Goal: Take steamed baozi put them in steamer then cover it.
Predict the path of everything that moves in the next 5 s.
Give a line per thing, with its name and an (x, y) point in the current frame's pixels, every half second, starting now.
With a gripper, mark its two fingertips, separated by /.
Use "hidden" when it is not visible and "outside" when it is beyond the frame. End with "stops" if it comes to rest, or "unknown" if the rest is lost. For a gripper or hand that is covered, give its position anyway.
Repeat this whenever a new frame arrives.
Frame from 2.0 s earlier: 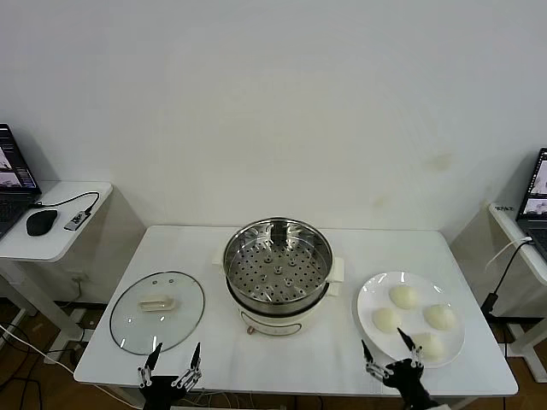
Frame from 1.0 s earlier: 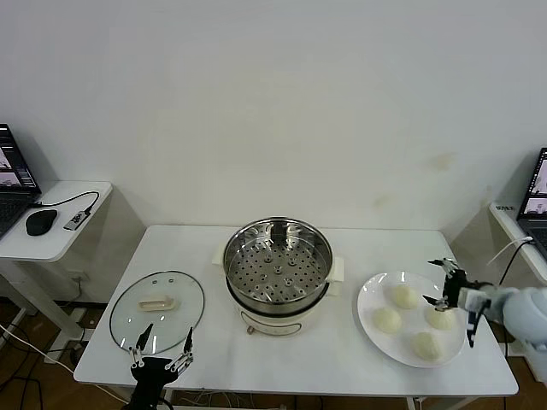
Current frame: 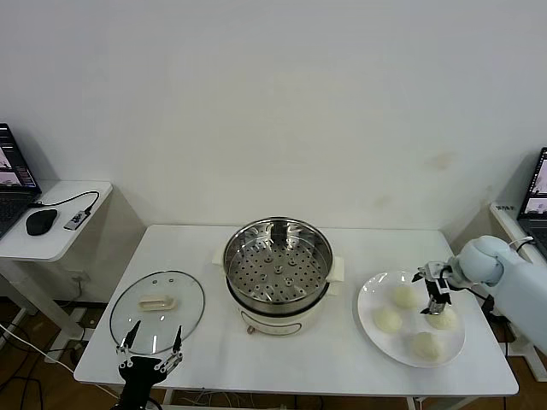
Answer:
white baozi: (404, 296) (404, 296) (405, 295) (405, 278) (379, 240) (321, 221) (283, 234) (278, 242) stops
robot's left gripper: (141, 321)/(182, 326) (137, 321)/(178, 326) (137, 319)/(178, 324) (138, 318)/(179, 324) (142, 319)/(181, 324) (137, 318)/(177, 322) (135, 314)/(175, 317) (133, 313)/(173, 316) (132, 311)/(173, 314) (135, 306)/(176, 310) (135, 304)/(176, 308)
robot's right gripper: (413, 284)/(420, 313) (405, 284)/(411, 312) (405, 287)/(410, 308) (410, 269)/(415, 290) (372, 217)/(379, 240) (298, 213)/(312, 234) (269, 231)/(289, 244) (270, 240)/(291, 249) (268, 233)/(296, 245) (310, 211)/(330, 237) (381, 252)/(394, 285)

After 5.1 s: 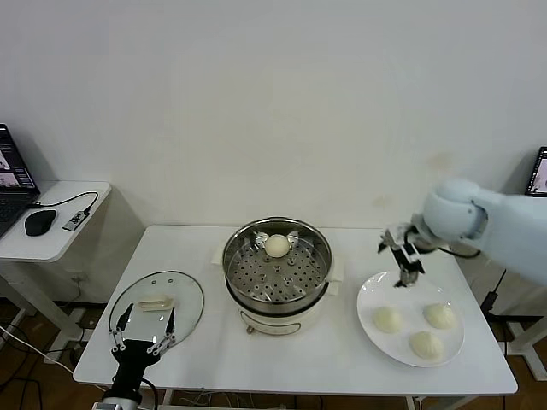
white baozi: (387, 319) (387, 319) (387, 319) (387, 319) (388, 318) (383, 288) (353, 249) (296, 239) (261, 254) (250, 266) (250, 266)
robot's right gripper: (388, 262)/(400, 294) (402, 293)/(414, 325) (396, 306)/(406, 338) (390, 305)/(397, 336) (390, 310)/(395, 333) (390, 280)/(394, 303) (353, 225)/(355, 250) (289, 227)/(291, 251) (260, 247)/(260, 270) (254, 251)/(254, 279) (281, 233)/(285, 264)

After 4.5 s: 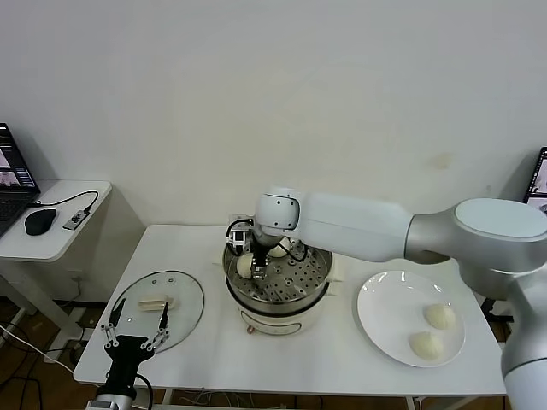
white baozi: (426, 345) (426, 345) (426, 345) (426, 345) (426, 345) (426, 345) (418, 322) (404, 284) (377, 251) (307, 243) (284, 264)
robot's left gripper: (125, 298)/(168, 303) (127, 296)/(169, 301) (133, 296)/(174, 302) (136, 299)/(177, 306) (135, 301)/(176, 307) (132, 302)/(174, 308) (132, 302)/(174, 308) (132, 300)/(174, 306) (130, 299)/(172, 305) (124, 297)/(167, 302) (118, 296)/(161, 300)
robot's right gripper: (254, 251)/(254, 279) (281, 233)/(285, 264) (365, 253)/(376, 285) (421, 297)/(436, 333) (430, 323)/(444, 358) (424, 330)/(436, 364) (427, 331)/(434, 355) (418, 295)/(423, 318) (371, 229)/(376, 252) (298, 235)/(310, 257) (267, 264)/(286, 279)

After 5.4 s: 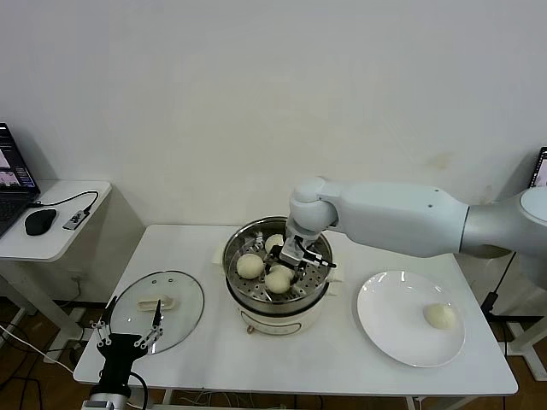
white baozi: (440, 316) (440, 316) (440, 316) (440, 316) (440, 316) (440, 316) (440, 316) (440, 316) (438, 312) (418, 274) (356, 234)
robot's right gripper: (270, 275)/(292, 286) (272, 282)/(296, 292) (275, 262)/(306, 279) (339, 235)/(358, 264) (413, 264)/(425, 296) (443, 290)/(452, 322) (446, 300)/(454, 331) (441, 302)/(447, 331) (440, 303)/(445, 325) (418, 265)/(421, 288) (357, 224)/(359, 248)

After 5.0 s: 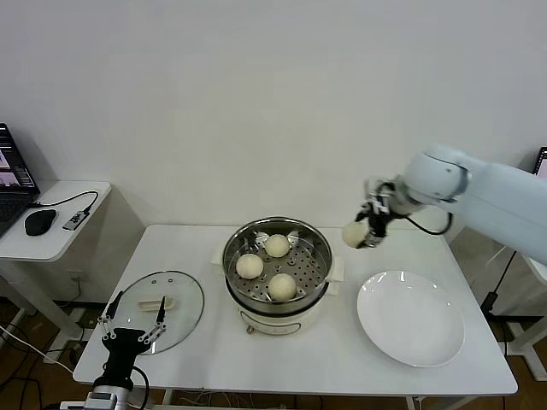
white baozi: (356, 234) (310, 243) (309, 250) (307, 258) stops
robot's left gripper: (123, 291)/(165, 297) (119, 291)/(161, 296) (117, 290)/(160, 295) (116, 291)/(159, 296) (115, 291)/(158, 296) (113, 291)/(156, 295) (113, 298)/(155, 300) (94, 305)/(129, 319) (115, 303)/(130, 323) (134, 287)/(142, 308) (147, 279)/(154, 300)
robot's right gripper: (357, 224)/(359, 248) (314, 233)/(315, 256) (308, 246)/(309, 268) (311, 250)/(311, 273) (309, 236)/(309, 266) (309, 222)/(300, 254) (335, 201)/(310, 227) (443, 236)/(405, 245) (535, 285)/(487, 281) outside/(508, 302) outside/(510, 308)

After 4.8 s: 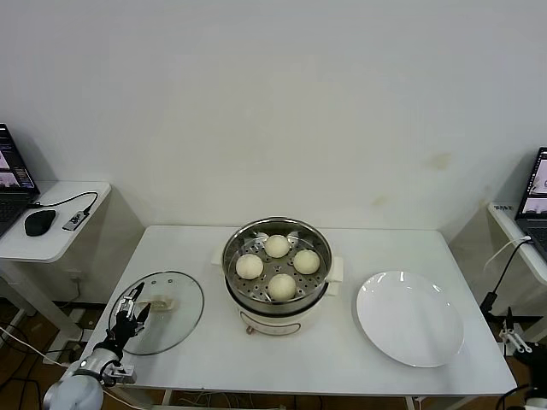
glass lid with cream handle: (157, 313) (157, 313) (155, 312) (146, 308) (116, 286) (149, 271) (198, 259) (248, 246) (270, 255) (275, 258) (277, 260)
robot's left gripper: (143, 282)/(150, 303) (148, 273)/(155, 294) (149, 277)/(152, 288) (145, 280)/(146, 282) (112, 259)/(113, 261) (116, 224)/(118, 226) (184, 214)/(185, 217) (241, 212)/(241, 215) (266, 219)/(267, 222) (273, 223)/(274, 226) (276, 225)/(276, 228)
robot's right gripper: outside/(512, 306) outside/(506, 311) outside/(500, 313) (545, 319)/(494, 312) (528, 316)/(480, 311) (500, 312)/(455, 310) (479, 313)/(436, 311) (470, 315)/(429, 315) (467, 318)/(426, 318) stops

